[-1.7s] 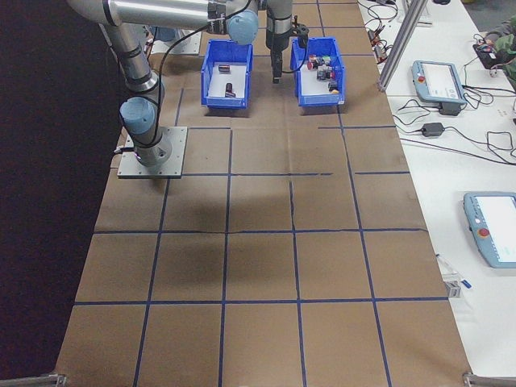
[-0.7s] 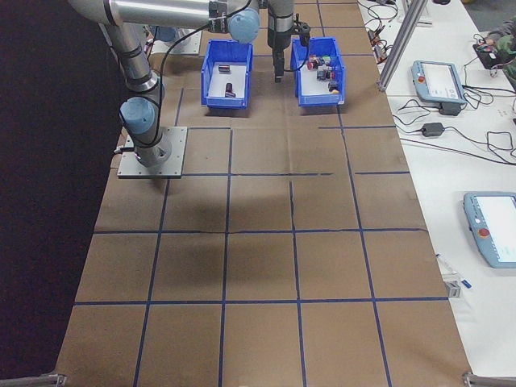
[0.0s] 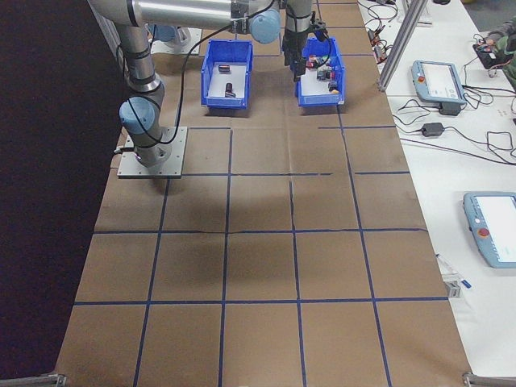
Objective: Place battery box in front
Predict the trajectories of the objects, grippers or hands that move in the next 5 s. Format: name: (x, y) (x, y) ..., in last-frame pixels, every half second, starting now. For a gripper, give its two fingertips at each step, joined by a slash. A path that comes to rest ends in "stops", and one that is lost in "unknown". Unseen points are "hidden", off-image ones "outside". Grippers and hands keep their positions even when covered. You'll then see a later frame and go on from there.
blue bin with two dark batteries: (227, 74) (227, 74) (227, 74) (227, 74) (227, 74) (227, 74) (227, 74) (232, 69) (246, 57) (260, 45) (277, 40)
blue bin with colored push buttons: (318, 72) (318, 72) (318, 72) (318, 72) (318, 72) (318, 72) (317, 71) (322, 76) (335, 87) (347, 99) (348, 111)
right gripper: (298, 81)/(289, 68) (313, 67)/(297, 58) (328, 53)/(306, 48) (330, 47)/(305, 45) (319, 50)/(295, 49) (310, 52)/(290, 52) (305, 54)/(293, 54) (306, 59)/(299, 59) (317, 69)/(310, 69) (328, 79)/(322, 79) (327, 90)/(321, 90)
left gripper: outside outside outside outside outside (198, 55)/(217, 55) (202, 59)/(214, 59) (210, 56)/(217, 56) (223, 43)/(230, 43) (237, 30)/(243, 30) (254, 24)/(260, 24)

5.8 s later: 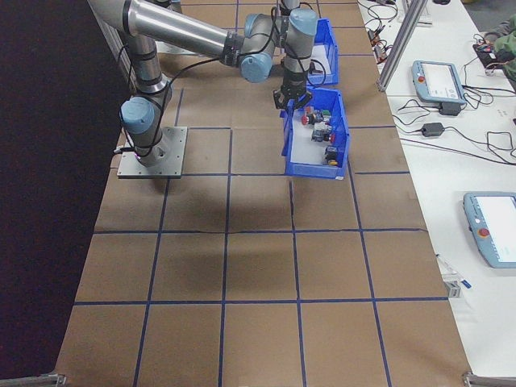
blue bin with two dark batteries: (314, 52) (314, 63) (314, 73) stops
blue bin with colored push buttons: (315, 133) (302, 136) (288, 139) (276, 132) (263, 123) (251, 113) (248, 101) (246, 89) stops
right gripper: (293, 110)/(288, 110) (279, 115)/(273, 115) (264, 119)/(259, 119) (252, 113)/(246, 113) (241, 104)/(235, 104) (230, 95)/(224, 95) (227, 85)/(221, 85) (224, 74)/(218, 74) (227, 73)/(221, 73) (237, 68)/(226, 68) (249, 62)/(231, 61)
left gripper: (291, 35)/(298, 35) (293, 43)/(304, 43) (294, 50)/(311, 50) outside outside outside outside outside outside outside outside

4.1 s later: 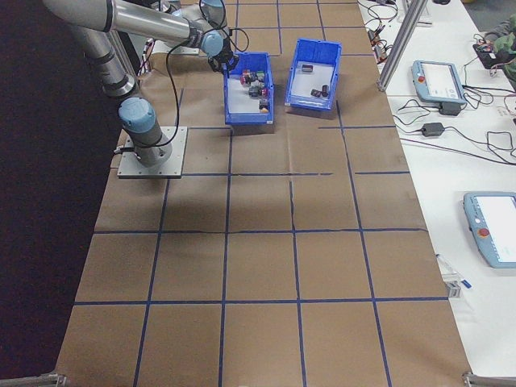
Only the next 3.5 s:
right gripper: (228, 73)/(223, 73) (240, 66)/(227, 66) (252, 60)/(232, 60) (265, 61)/(247, 58) (279, 69)/(269, 62) (293, 77)/(291, 65) (291, 78)/(289, 66) (289, 79)/(288, 67)

